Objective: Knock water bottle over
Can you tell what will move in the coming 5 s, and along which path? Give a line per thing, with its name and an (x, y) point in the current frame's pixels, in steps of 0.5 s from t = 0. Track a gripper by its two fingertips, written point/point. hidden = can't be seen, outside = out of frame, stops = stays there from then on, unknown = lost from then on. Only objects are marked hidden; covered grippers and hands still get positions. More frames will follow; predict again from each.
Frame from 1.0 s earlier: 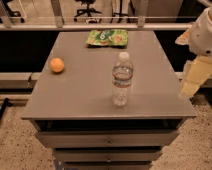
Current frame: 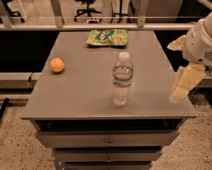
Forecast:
clear plastic water bottle: (122, 80) (122, 80) (122, 80) (122, 79) (121, 77) (120, 73) (120, 68) (120, 65) (121, 65) (125, 62) (136, 53)
robot gripper: (173, 101)/(168, 47) (159, 101)/(159, 51) (144, 101)/(149, 56) (131, 100)/(139, 61) (122, 95)/(128, 70) (116, 90)/(120, 74) (117, 83)/(120, 70) (119, 79)/(120, 67) (122, 79)/(122, 66) (127, 76)/(127, 64) (138, 68)/(138, 56)

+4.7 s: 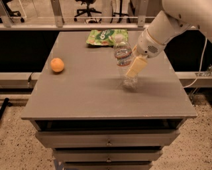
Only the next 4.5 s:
clear plastic water bottle: (125, 62) (142, 48) (144, 49) (140, 58) (135, 66) (130, 67) (126, 68) (126, 67) stops
robot gripper: (127, 76)/(127, 64) (144, 64)/(143, 52) (148, 65)/(146, 52) (145, 72)/(143, 59) (141, 78)/(140, 66) (137, 80)/(137, 64) (133, 82)/(133, 62) (137, 82)/(136, 56) (140, 83)/(139, 50) (142, 84)/(141, 46)

